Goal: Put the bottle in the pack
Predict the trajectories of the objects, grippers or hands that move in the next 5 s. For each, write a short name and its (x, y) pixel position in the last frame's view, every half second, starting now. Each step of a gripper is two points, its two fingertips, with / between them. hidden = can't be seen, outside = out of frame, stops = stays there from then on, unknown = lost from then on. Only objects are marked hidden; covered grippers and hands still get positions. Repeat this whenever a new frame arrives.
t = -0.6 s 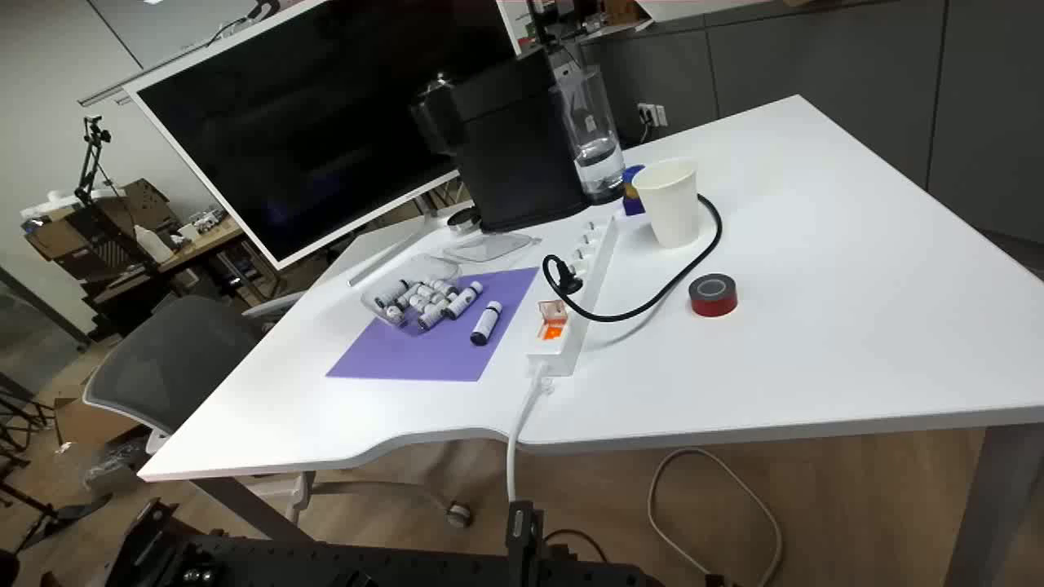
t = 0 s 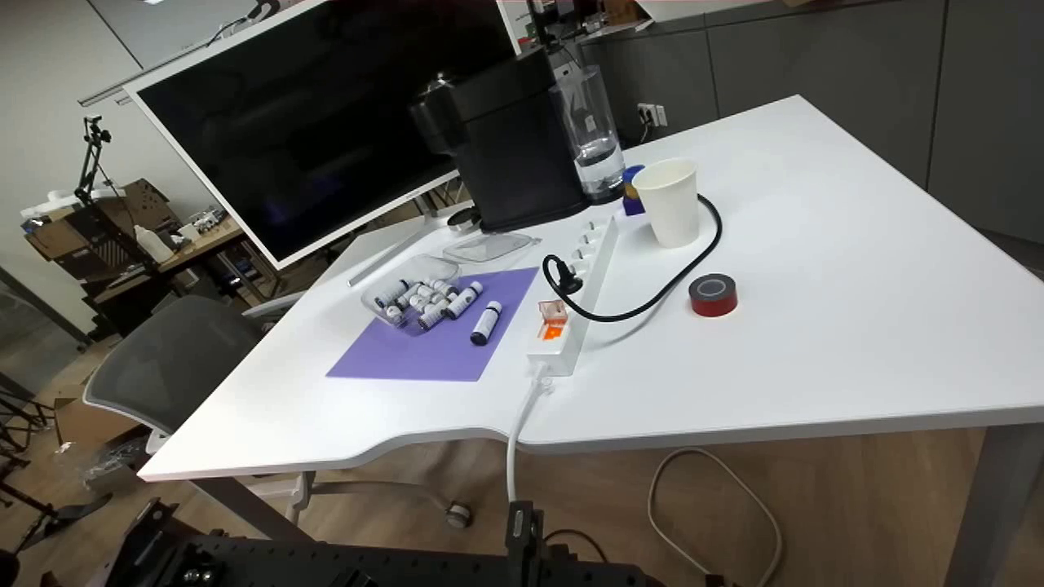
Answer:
small white bottle with dark cap: (486, 323) (486, 323) (486, 323) (486, 323) (486, 323) (486, 323) (486, 323) (486, 322) (486, 319) (476, 277) (434, 230)
gripper: outside outside (333, 72)/(275, 116) (415, 234)/(362, 248) (453, 310)/(404, 311) (492, 345)/(440, 344) (515, 336)/(464, 338) (515, 322)/(472, 325) (500, 321)/(484, 323) (494, 277)/(480, 280) (452, 224)/(438, 229)

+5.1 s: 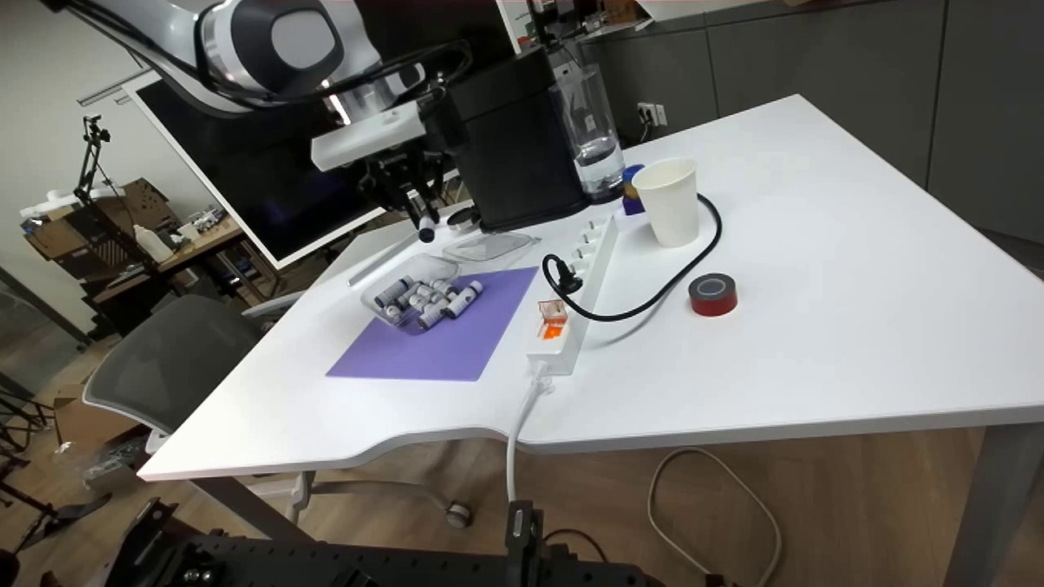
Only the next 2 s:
small white bottle with dark cap: (421, 218) (395, 242) (394, 270) (404, 298) (413, 318)
gripper: (438, 221)/(424, 226) (398, 238)/(384, 244) (411, 289)/(396, 293) (415, 293)/(401, 297) (429, 280)/(390, 289)

